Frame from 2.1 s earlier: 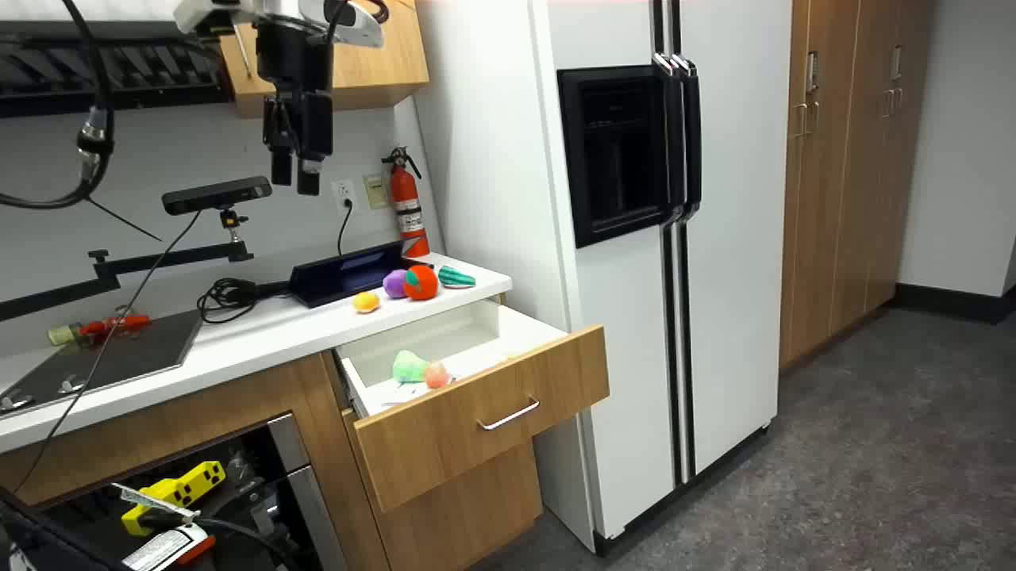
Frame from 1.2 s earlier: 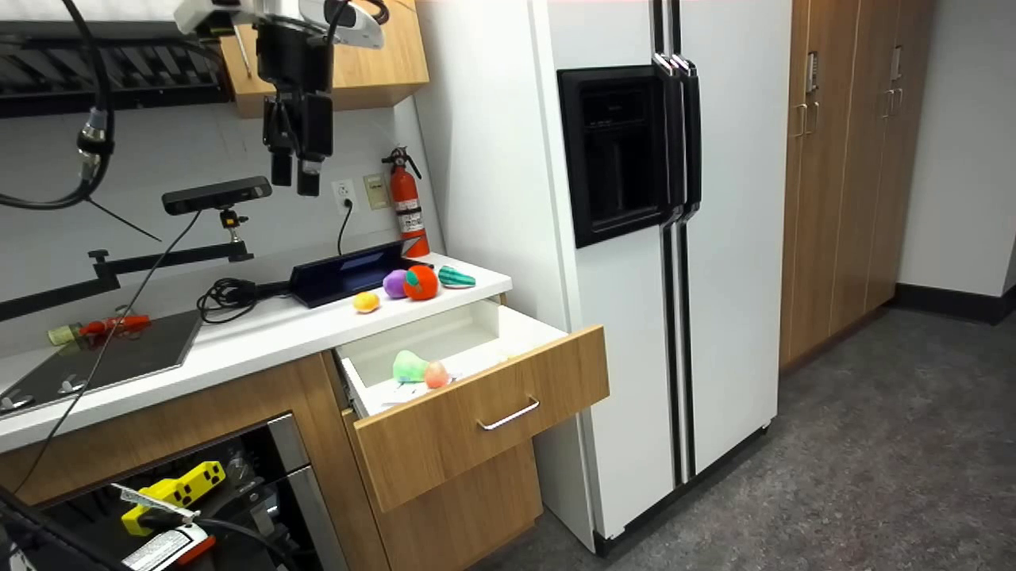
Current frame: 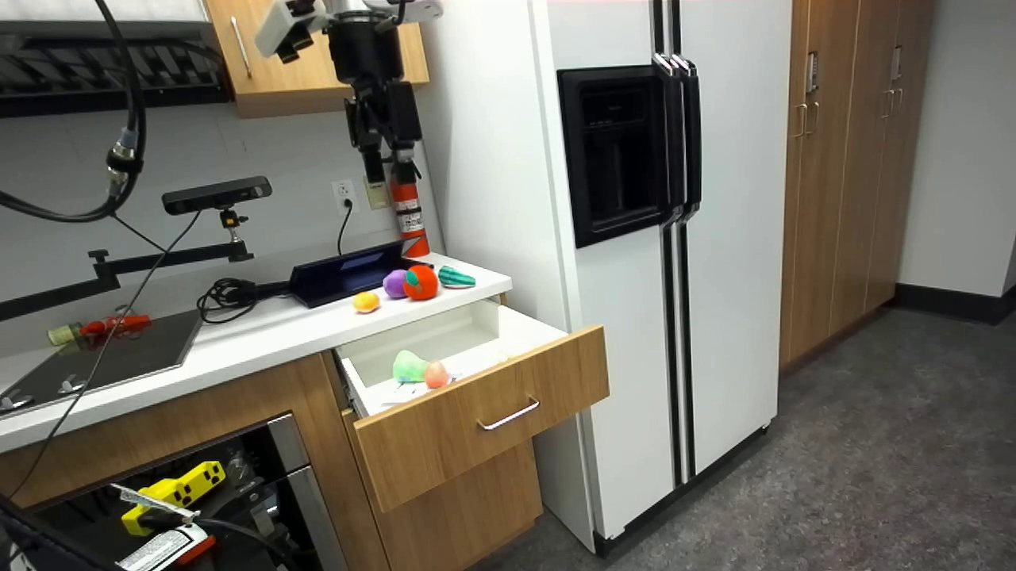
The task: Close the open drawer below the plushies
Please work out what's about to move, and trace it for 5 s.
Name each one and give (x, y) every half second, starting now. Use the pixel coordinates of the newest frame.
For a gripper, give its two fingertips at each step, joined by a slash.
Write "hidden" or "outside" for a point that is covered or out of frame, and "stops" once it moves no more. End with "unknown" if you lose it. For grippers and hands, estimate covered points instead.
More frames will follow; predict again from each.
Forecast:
gripper: (407, 182)/(380, 181) (423, 191)/(395, 188) (507, 226)/(476, 218) (575, 275)/(540, 263) (595, 289)/(559, 277) (602, 302)/(565, 288) (629, 348)/(586, 332) (632, 393)/(596, 377) (599, 398)/(588, 393) (573, 391)/(573, 391) (548, 377)/(547, 377)

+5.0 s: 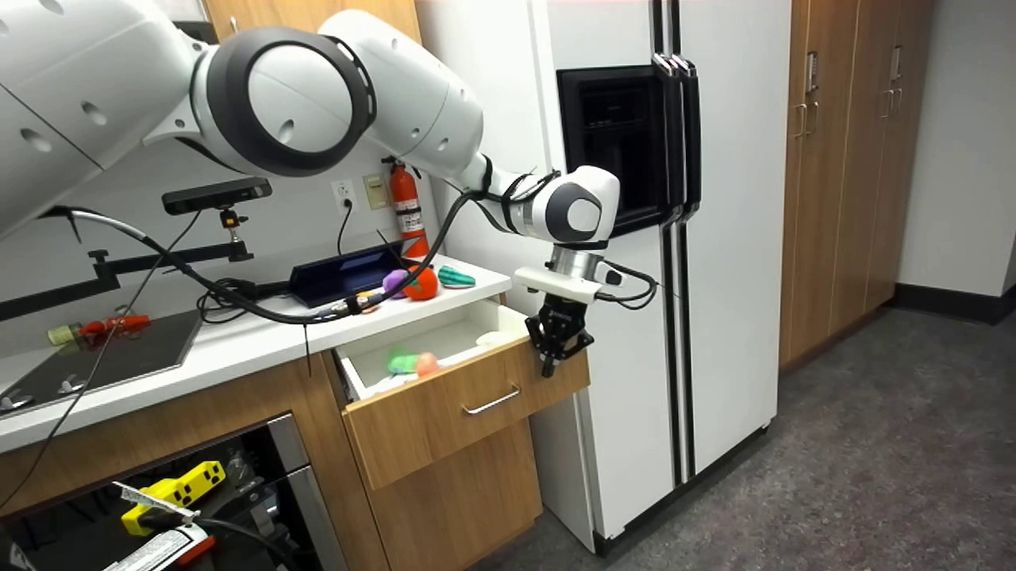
wooden drawer with metal handle: (462, 387) (444, 369) (432, 357) (427, 353) (424, 351) (424, 351) stops
peach plush toy: (427, 365) (412, 350) (402, 341) hidden hidden hidden hidden hidden hidden hidden hidden
pale yellow plush toy: (494, 343) (473, 329) hidden hidden hidden hidden hidden hidden hidden hidden hidden
gripper: (548, 377)/(547, 377) (501, 363)/(501, 363) (470, 350)/(470, 350) (457, 336)/(457, 336) (451, 334)/(450, 334) (432, 342)/(432, 342) (432, 344)/(432, 343) (432, 344)/(432, 343) (436, 340)/(436, 340) (448, 335)/(447, 335) (447, 333)/(447, 333)

